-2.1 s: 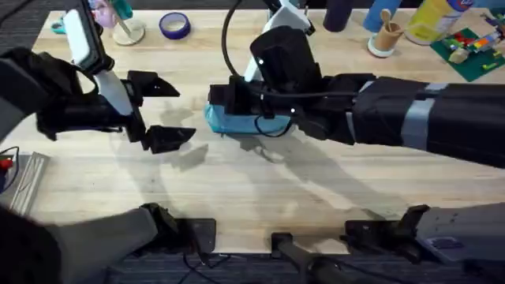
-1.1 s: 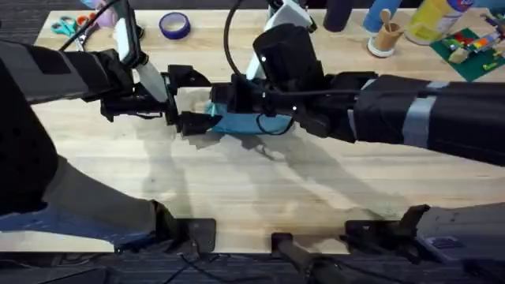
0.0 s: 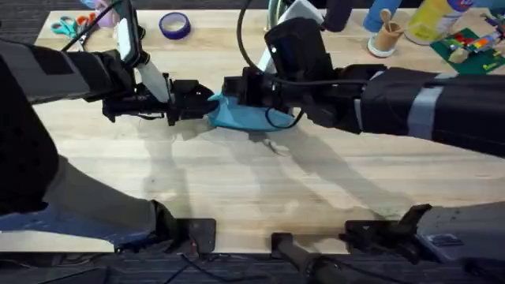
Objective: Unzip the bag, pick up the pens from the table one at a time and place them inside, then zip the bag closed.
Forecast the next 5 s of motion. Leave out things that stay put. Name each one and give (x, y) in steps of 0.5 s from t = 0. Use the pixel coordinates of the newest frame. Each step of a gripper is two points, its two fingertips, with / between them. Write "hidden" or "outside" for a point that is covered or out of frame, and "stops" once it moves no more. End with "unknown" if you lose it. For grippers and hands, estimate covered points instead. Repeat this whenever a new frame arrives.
robot's left gripper: (218, 100)/(218, 100) (218, 100)/(218, 100) (218, 100)/(218, 100) (218, 100)/(218, 100) (213, 87)/(222, 114) (211, 93)/(220, 118) (189, 89)/(201, 110) (189, 96)/(197, 126) (183, 89)/(190, 123) stops
robot's right gripper: (228, 90)/(228, 90) (235, 85)/(235, 85) (260, 59)/(260, 59) (251, 42)/(282, 49) (248, 51)/(282, 57) (246, 53)/(280, 58) (231, 90)/(266, 87) (215, 112)/(252, 101) (205, 126)/(244, 110) (189, 124)/(226, 111) (191, 116)/(226, 107)

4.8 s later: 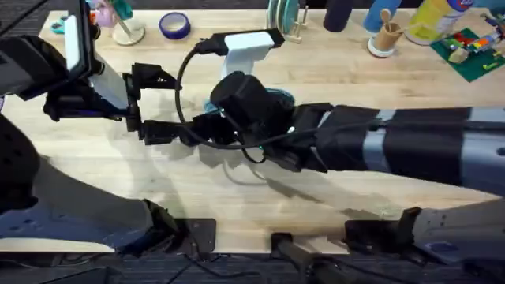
robot's left gripper: (182, 89)/(190, 122) (182, 89)/(189, 122) (182, 89)/(189, 122) (182, 89)/(189, 122) (182, 89)/(189, 122) (187, 84)/(194, 119) (215, 82)/(218, 116) (222, 103)/(222, 103) stops
robot's right gripper: (190, 124)/(225, 113) (195, 110)/(228, 103) (219, 105)/(229, 104) (227, 104)/(227, 104) (218, 94)/(218, 94) (218, 99)/(218, 99) (216, 99)/(216, 99) (217, 100)/(217, 100) (234, 99)/(234, 99) (261, 81)/(261, 81) (286, 63)/(286, 63)

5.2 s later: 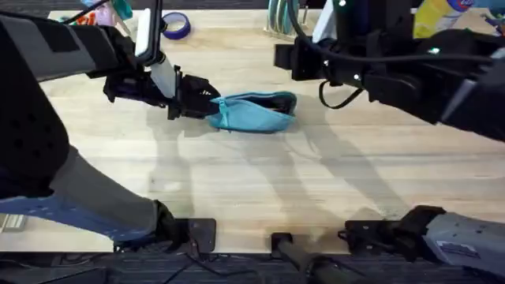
robot's left gripper: (223, 104)/(223, 104) (223, 104)/(223, 104) (221, 88)/(223, 120) (205, 99)/(206, 131) (190, 94)/(194, 127) stops
robot's right gripper: (282, 54)/(290, 54) (254, 56)/(294, 52) (252, 57)/(292, 53) (245, 62)/(285, 58) (213, 104)/(257, 88) (210, 125)/(254, 105) (204, 144)/(246, 130) (207, 117)/(245, 118) (200, 115)/(237, 111) (197, 110)/(233, 105) (208, 105)/(233, 102)

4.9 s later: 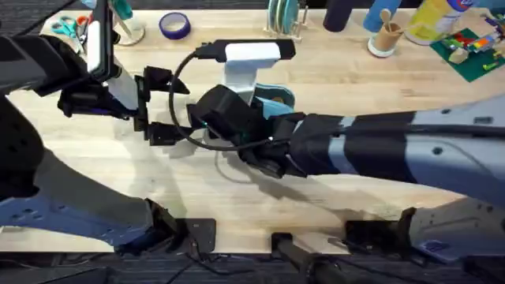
robot's left gripper: (190, 94)/(194, 127) (190, 94)/(194, 127) (190, 93)/(194, 127) (194, 85)/(200, 119) (211, 84)/(214, 118) (216, 87)/(219, 119) (221, 105)/(221, 105) stops
robot's right gripper: (204, 104)/(233, 100) (223, 103)/(223, 103) (217, 101)/(217, 101) (220, 98)/(220, 98) (220, 98)/(220, 98) (220, 98)/(220, 98) (235, 95)/(235, 95) (280, 90)/(280, 90) (307, 90)/(307, 90) (311, 105)/(311, 105) (306, 108)/(318, 111)

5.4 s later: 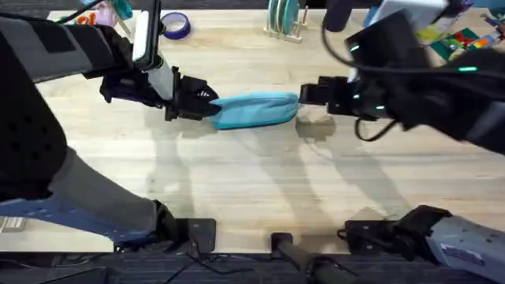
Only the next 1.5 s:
robot's left gripper: (221, 105)/(221, 106) (220, 94)/(221, 118) (220, 91)/(221, 124) (201, 81)/(211, 117)
robot's right gripper: (312, 97)/(351, 101) (317, 108)/(358, 96) stops

